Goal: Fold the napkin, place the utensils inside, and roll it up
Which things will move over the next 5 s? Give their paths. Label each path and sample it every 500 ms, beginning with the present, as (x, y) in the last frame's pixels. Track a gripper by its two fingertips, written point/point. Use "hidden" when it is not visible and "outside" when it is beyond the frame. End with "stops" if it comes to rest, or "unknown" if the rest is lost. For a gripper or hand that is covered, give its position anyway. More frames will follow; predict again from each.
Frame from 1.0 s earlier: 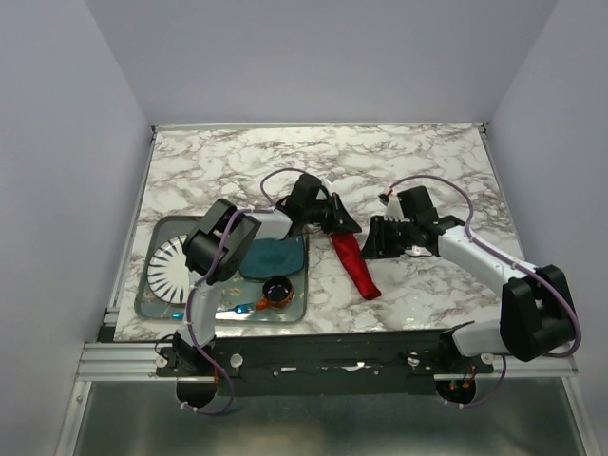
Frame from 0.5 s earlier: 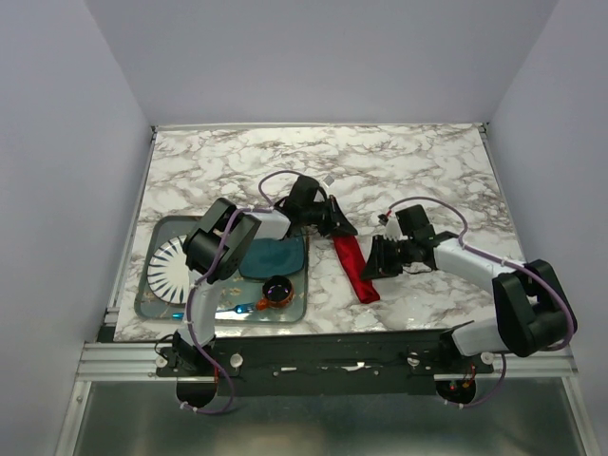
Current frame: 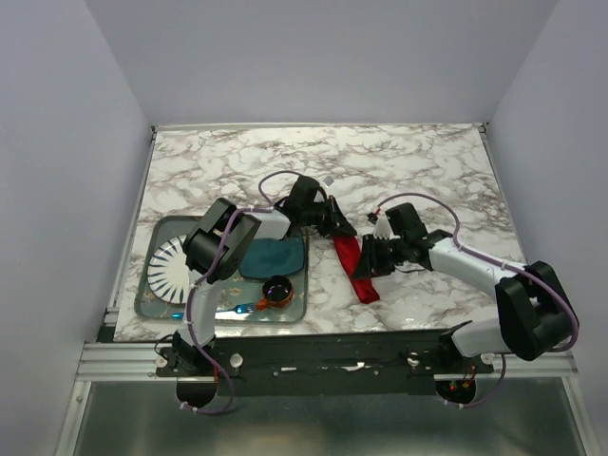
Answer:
red rolled napkin: (353, 263) (354, 263) (354, 263) (354, 263) (354, 263) (354, 263) (354, 263) (354, 263) (355, 259) (368, 236) (375, 217)
robot's left gripper: (356, 232)/(356, 232) (357, 230)/(357, 230) (359, 226)/(359, 226) (355, 212)/(355, 212) (331, 187)/(331, 187) (309, 192)/(309, 192) stops
robot's right gripper: (352, 277)/(357, 277) (354, 278)/(358, 278) (359, 291)/(363, 291) (361, 296)/(369, 296) (354, 243)/(376, 237) (343, 256)/(366, 245) (337, 262)/(360, 250) (339, 259)/(359, 251) (344, 253)/(360, 247) (359, 229)/(375, 226) (365, 211)/(379, 210)

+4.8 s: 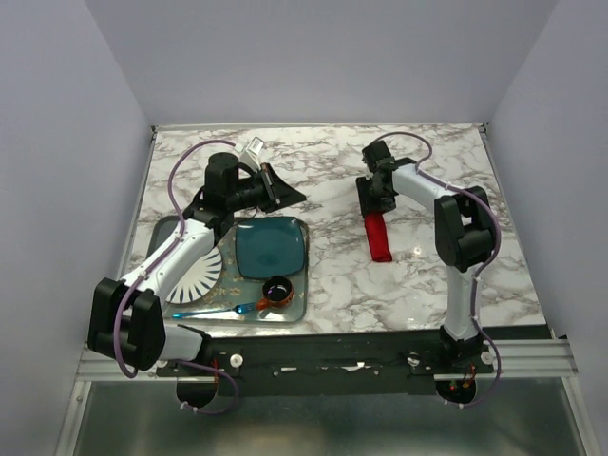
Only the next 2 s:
red rolled napkin: (375, 221) (375, 210) stops
robot's left gripper: (305, 196)/(305, 196) (307, 198)/(307, 198) (307, 198)/(307, 198) (310, 201)/(310, 201) (298, 186)/(314, 186)
robot's right gripper: (365, 215)/(379, 213) (365, 205)/(381, 203) (361, 200)/(382, 199) (376, 183)/(404, 181) (420, 195)/(455, 191)

